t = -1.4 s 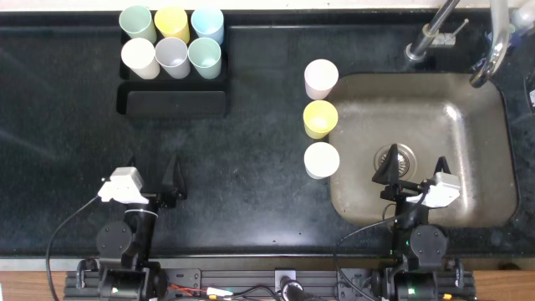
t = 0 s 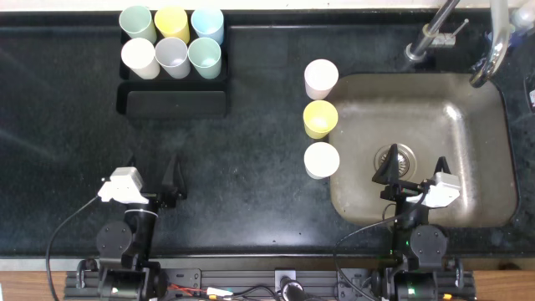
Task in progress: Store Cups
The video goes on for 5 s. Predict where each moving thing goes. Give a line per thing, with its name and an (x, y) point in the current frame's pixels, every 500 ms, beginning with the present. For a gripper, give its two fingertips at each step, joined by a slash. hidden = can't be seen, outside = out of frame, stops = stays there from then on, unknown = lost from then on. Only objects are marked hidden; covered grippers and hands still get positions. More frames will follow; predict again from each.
pink cup: (321, 79) (321, 79) (321, 79) (321, 79) (321, 79) (321, 79) (321, 79) (321, 79) (315, 74) (280, 72) (204, 79)
left gripper: (134, 155)/(176, 154) (144, 112)/(187, 111) (153, 69)/(198, 69) (220, 57)/(265, 57) (266, 65)/(311, 64) (271, 74)/(314, 71) (274, 81)/(314, 77) (277, 85)/(314, 81) (286, 78)/(304, 76) (261, 76)/(265, 75) (185, 86)/(189, 83)

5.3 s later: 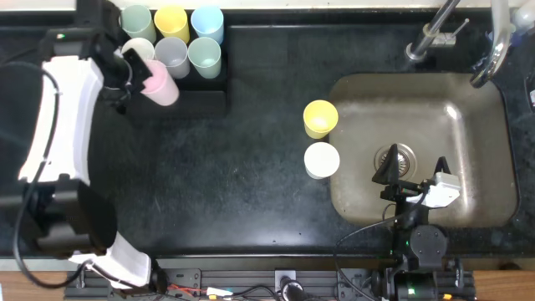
pink cup: (158, 83) (146, 84) (135, 85) (128, 86) (128, 87) (129, 89) (131, 92) (132, 92) (132, 93) hidden (132, 93)
left gripper: (140, 92)/(144, 89) (130, 94)/(134, 91) (121, 96)/(125, 93) (115, 98)/(120, 95) (115, 99)/(120, 96) (117, 101)/(121, 98) (119, 103)/(124, 100) (115, 111)/(131, 97) (114, 118)/(147, 91) (150, 105)/(189, 82) (275, 133)/(315, 125)

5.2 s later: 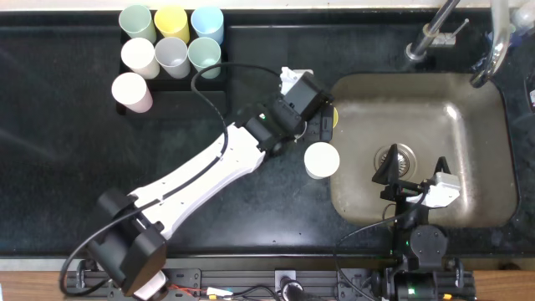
yellow cup: (320, 120) (320, 120) (305, 107) (259, 88) (170, 92) (168, 98) (166, 94) (166, 92) (170, 95) stops
left gripper: (286, 140)/(326, 137) (285, 142)/(319, 134) (279, 122)/(297, 117) (240, 97)/(245, 94) (153, 102)/(158, 99) (152, 108)/(156, 105) (153, 105)/(157, 101) (154, 103)/(158, 99) (157, 105)/(162, 101) (147, 106)/(158, 102) (102, 104)/(137, 101)

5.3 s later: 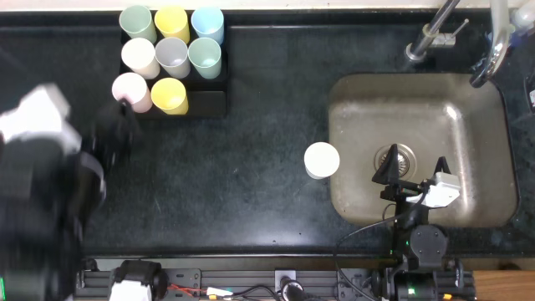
left gripper: (75, 102)/(124, 100) (95, 119)/(142, 119) (115, 137)/(161, 137) (135, 154)/(180, 156) stops
right gripper: (395, 143)/(443, 156) (395, 143)/(443, 156) (395, 143)/(443, 156) (395, 143)/(443, 156) (395, 143)/(443, 156) (395, 143)/(443, 156) (395, 143)/(443, 156) (393, 144)/(442, 155) (382, 149)/(431, 150) (360, 156)/(404, 144) (335, 154)/(375, 139)

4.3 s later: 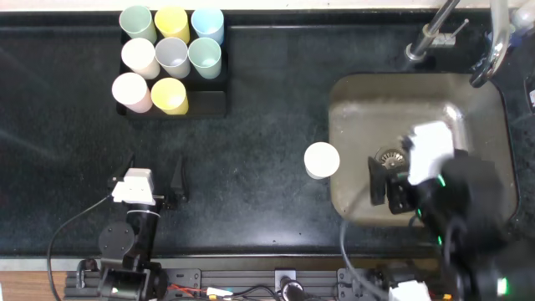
white cup: (321, 161) (321, 161) (321, 161) (321, 161) (321, 161) (324, 157) (285, 128) (237, 93) (216, 79) (210, 83) (212, 86)
right gripper: (370, 156)/(415, 145) (345, 155)/(387, 141) (320, 153)/(358, 136) (322, 156)/(358, 140) (323, 164)/(356, 147) (333, 157)/(343, 152) (297, 127)/(301, 124) (249, 92)/(253, 89) (229, 78)/(233, 75) (223, 82)/(227, 79) (224, 85)/(228, 82)

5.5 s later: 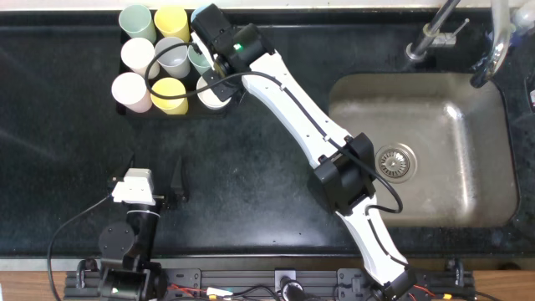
right gripper: (226, 88)/(230, 85) (225, 86)/(229, 84) (224, 90)/(228, 88) (223, 92)/(227, 89) (212, 101)/(239, 82) (284, 107)/(318, 94) (356, 113)/(397, 106) (390, 134)/(438, 130) (365, 167)/(420, 158) (347, 164)/(401, 145) (344, 158)/(400, 139)

